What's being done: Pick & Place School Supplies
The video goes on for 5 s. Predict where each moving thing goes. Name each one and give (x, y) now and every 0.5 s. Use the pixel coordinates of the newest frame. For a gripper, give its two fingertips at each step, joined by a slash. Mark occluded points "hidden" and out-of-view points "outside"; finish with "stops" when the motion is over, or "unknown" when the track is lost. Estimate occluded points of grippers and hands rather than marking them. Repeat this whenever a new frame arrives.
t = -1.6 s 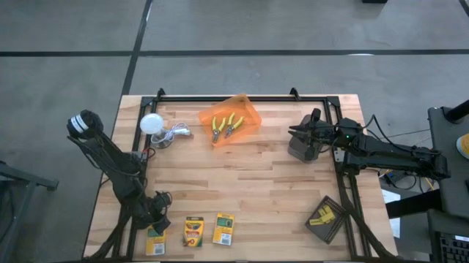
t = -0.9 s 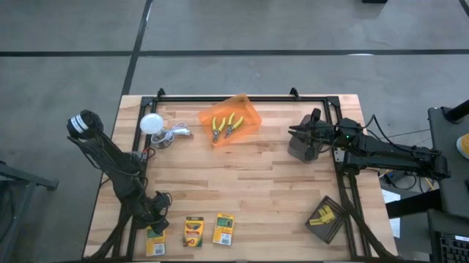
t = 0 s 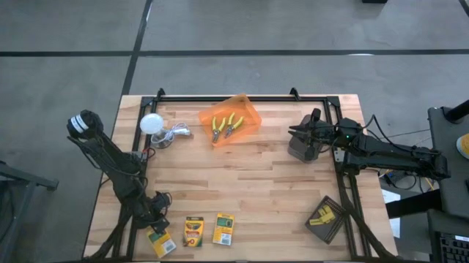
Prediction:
yellow crayon box: (161, 243) (163, 243) (163, 237) (171, 211) (187, 188) (194, 174) (202, 167) (214, 168) (227, 173) (237, 180) (239, 166)
robot's left gripper: (161, 227)/(161, 228) (163, 227)/(163, 227) (163, 222)/(163, 222) (171, 202)/(171, 202) (184, 181)/(184, 182) (186, 168)/(186, 168) (194, 165)/(194, 165) (212, 172)/(212, 172) (221, 178)/(221, 178) (227, 172)/(227, 172) (229, 163)/(229, 164)

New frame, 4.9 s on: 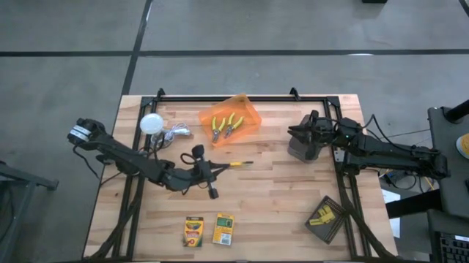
robot's left gripper: (229, 164)/(229, 165) (229, 163)/(229, 163) (231, 156)/(231, 157) (231, 156)/(231, 156) (231, 154)/(231, 154) (231, 152)/(231, 153) (230, 152)/(231, 152) stops
robot's right gripper: (288, 131)/(288, 128) (279, 139)/(279, 133) (275, 158)/(273, 151) (268, 162)/(267, 155) (259, 160)/(259, 153) (245, 163)/(245, 156) (245, 162)/(245, 155) (245, 169)/(245, 162) (245, 167)/(245, 161) (245, 166)/(245, 156) (245, 164)/(246, 150)

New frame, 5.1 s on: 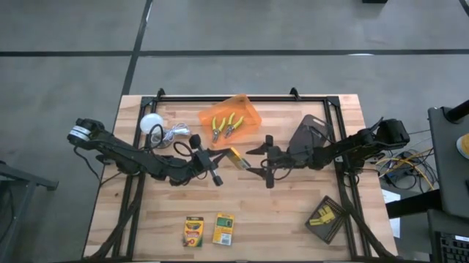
yellow crayon box: (237, 159) (234, 145) (233, 152) (233, 150) (234, 149) (234, 150) stops
robot's left gripper: (229, 149)/(229, 149) (222, 141)/(222, 141) (221, 144)/(222, 144) (221, 144)/(222, 145) (221, 144)/(222, 145) (222, 145)/(222, 145) (224, 148)/(225, 148) stops
robot's right gripper: (245, 167)/(246, 153) (245, 169)/(245, 155) (245, 157)/(249, 144) stops

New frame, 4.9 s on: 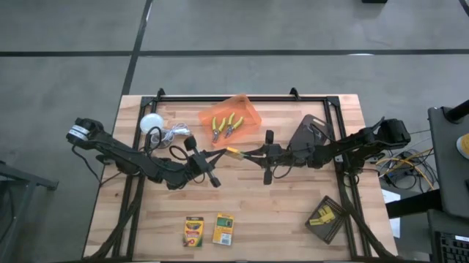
robot's left gripper: (225, 148)/(225, 148) (225, 148)/(225, 148) (224, 148)/(225, 149) (224, 147)/(225, 150) (226, 150)/(227, 153) (227, 152)/(228, 155) (227, 152)/(228, 155) (225, 149)/(226, 152) (222, 147)/(224, 150) (214, 144)/(216, 146) (206, 146)/(208, 148)

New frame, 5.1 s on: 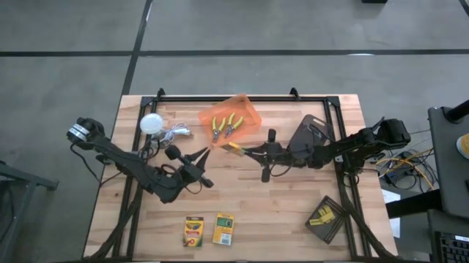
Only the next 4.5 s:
yellow crayon box: (234, 149) (243, 144) (265, 133) (284, 128) (299, 129) (307, 130) (316, 132) (318, 134) (316, 136) (314, 137)
robot's left gripper: (206, 147)/(208, 149) (207, 149)/(209, 151) (210, 150)/(212, 152) (209, 144)/(211, 146) (211, 141)/(213, 143) stops
robot's right gripper: (245, 152)/(245, 151) (252, 148)/(253, 147) (273, 138)/(274, 137) (293, 132)/(293, 131) (307, 134)/(308, 134) (320, 135)/(321, 134) (322, 141)/(323, 140) (317, 144)/(318, 143) (313, 144)/(317, 143) (312, 145)/(318, 143)

